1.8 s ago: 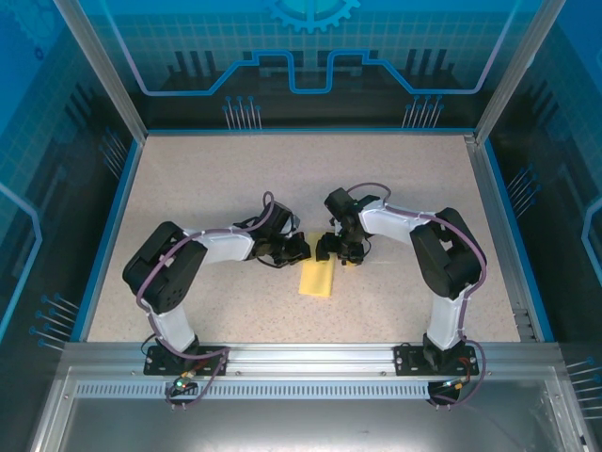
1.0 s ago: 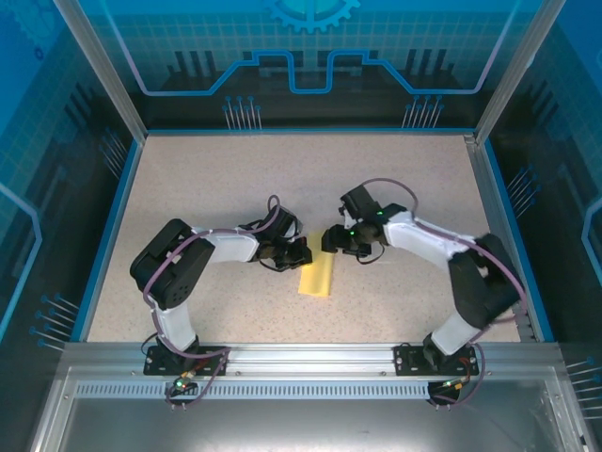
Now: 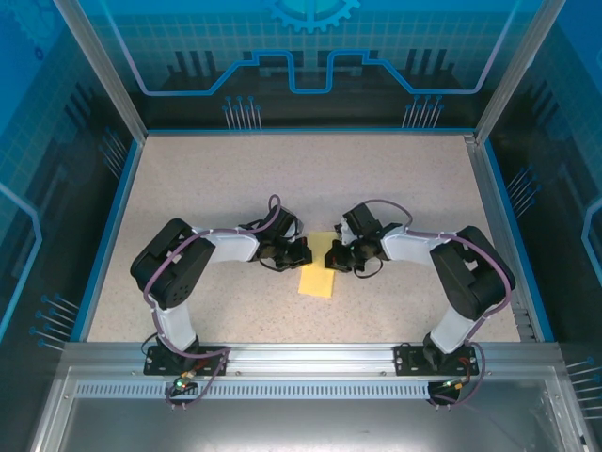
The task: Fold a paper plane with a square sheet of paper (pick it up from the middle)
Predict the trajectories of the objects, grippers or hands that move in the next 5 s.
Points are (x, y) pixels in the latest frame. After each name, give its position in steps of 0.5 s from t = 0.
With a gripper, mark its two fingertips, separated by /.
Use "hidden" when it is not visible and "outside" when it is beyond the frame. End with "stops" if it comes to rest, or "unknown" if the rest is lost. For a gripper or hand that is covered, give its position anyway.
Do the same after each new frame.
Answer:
robot's right gripper: (326, 267)/(326, 267) (328, 270)/(328, 270) (328, 266)/(328, 266) (328, 278)/(328, 278) (323, 277)/(324, 278) (326, 287)/(327, 287) (324, 294)/(325, 294) (326, 295)/(327, 295) (327, 267)/(329, 268) (332, 268)/(333, 268) (329, 255)/(330, 255)

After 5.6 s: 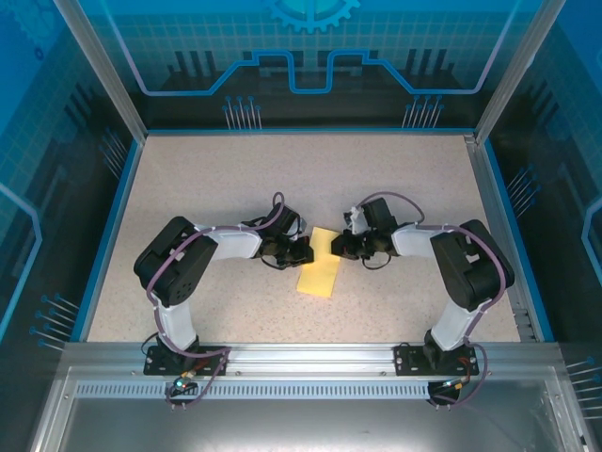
robot's left gripper: (311, 262)/(311, 262) (311, 262)/(311, 262) (311, 262)/(311, 262) (312, 261)/(312, 261) (312, 261)/(312, 261) (312, 261)/(312, 261) (312, 261)/(313, 261) (302, 257)/(312, 254) (294, 271)/(308, 265) (305, 271)/(317, 265) (313, 256)/(319, 253)
robot's right gripper: (330, 251)/(331, 252) (332, 247)/(333, 248) (335, 238)/(335, 238) (337, 236)/(338, 237) (338, 238)/(339, 238) (336, 232)/(338, 233) (337, 238)/(339, 239) (339, 246)/(346, 248) (332, 265)/(340, 267) (336, 262)/(345, 264) (346, 254)/(357, 256)

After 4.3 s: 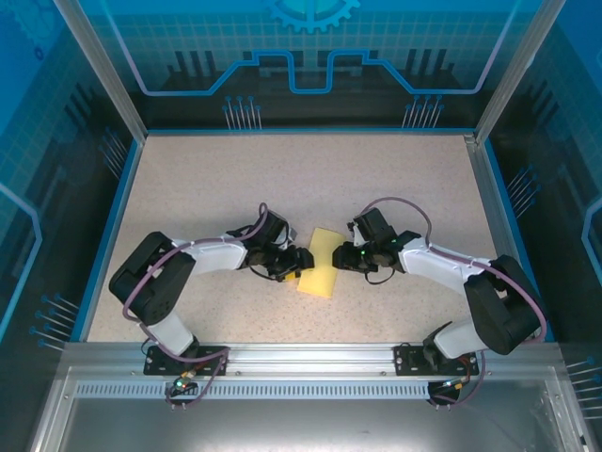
yellow sheet of paper: (322, 264) (322, 262) (322, 261) (317, 255) (313, 249) (308, 247) (302, 251) stops
robot's left gripper: (299, 275)/(313, 268) (309, 264)/(318, 258) (315, 252)/(316, 251) (310, 251)/(310, 251) (311, 245)/(311, 245) (296, 225)/(296, 225) (301, 239)/(301, 239) (306, 242)/(307, 242) stops
robot's right gripper: (335, 262)/(344, 264) (341, 263)/(350, 265) (341, 255)/(358, 256) (330, 266)/(347, 263) (335, 260)/(353, 255) (343, 254)/(362, 250) (346, 254)/(366, 251) (340, 259)/(359, 254) (328, 266)/(348, 258) (300, 284)/(317, 268) (292, 277)/(308, 264)

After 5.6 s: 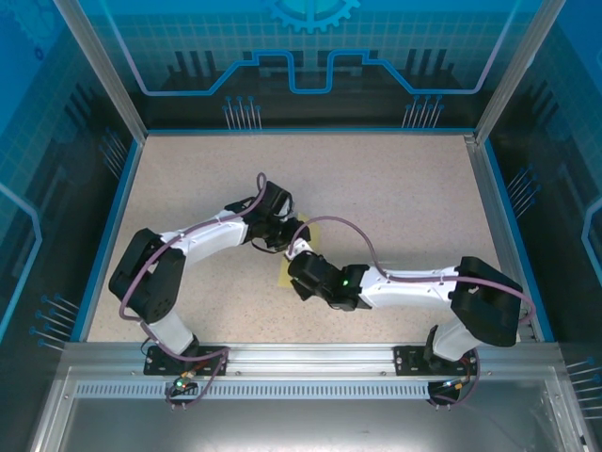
robot's left gripper: (296, 244)/(307, 240) (270, 248)/(286, 240) (269, 249)/(285, 241) (269, 250)/(285, 243) (271, 252)/(287, 245) (273, 255)/(288, 249) (274, 254)/(289, 247) (277, 252)/(294, 243) (283, 252)/(299, 242) (290, 249)/(296, 245) (290, 250)/(294, 248)
robot's right gripper: (300, 270)/(301, 269) (294, 266)/(295, 266) (300, 271)/(301, 271) (295, 265)/(296, 265) (302, 264)/(304, 263) (301, 264)/(303, 263) (302, 267)/(304, 267) (306, 264)/(307, 263) (305, 266)/(307, 265) (310, 252)/(318, 250) (308, 231)/(312, 232)

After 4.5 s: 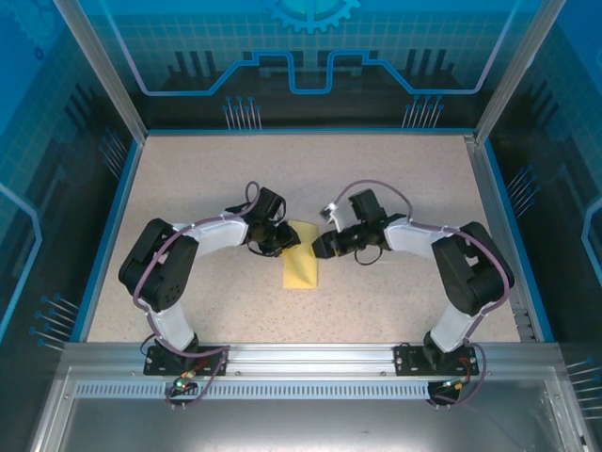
robot's right gripper: (310, 253)/(317, 251) (308, 231)/(312, 232) (304, 237)/(309, 238) (305, 251)/(310, 252) (307, 261)/(312, 262) (306, 270)/(311, 272) (305, 283)/(310, 284) (306, 289)/(311, 289) (314, 249)/(319, 250) (307, 230)/(311, 232) (309, 227)/(317, 229)

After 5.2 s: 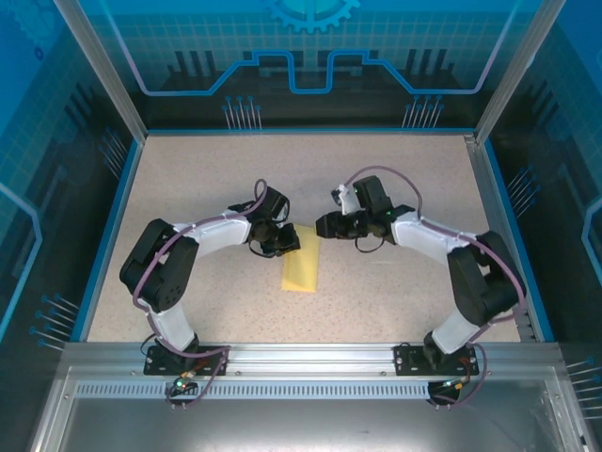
robot's left gripper: (294, 250)/(297, 249) (294, 250)/(296, 249) (294, 250)/(296, 249) (293, 250)/(297, 249) (284, 243)/(298, 238) (280, 247)/(293, 242) (280, 248)/(293, 243) (281, 249)/(294, 243) stops
robot's right gripper: (315, 231)/(324, 231) (297, 294)/(312, 280) (284, 286)/(298, 272) (295, 279)/(297, 278) (308, 273)/(308, 273) (309, 269)/(310, 268) (310, 262)/(311, 262) (310, 264)/(312, 263) stops

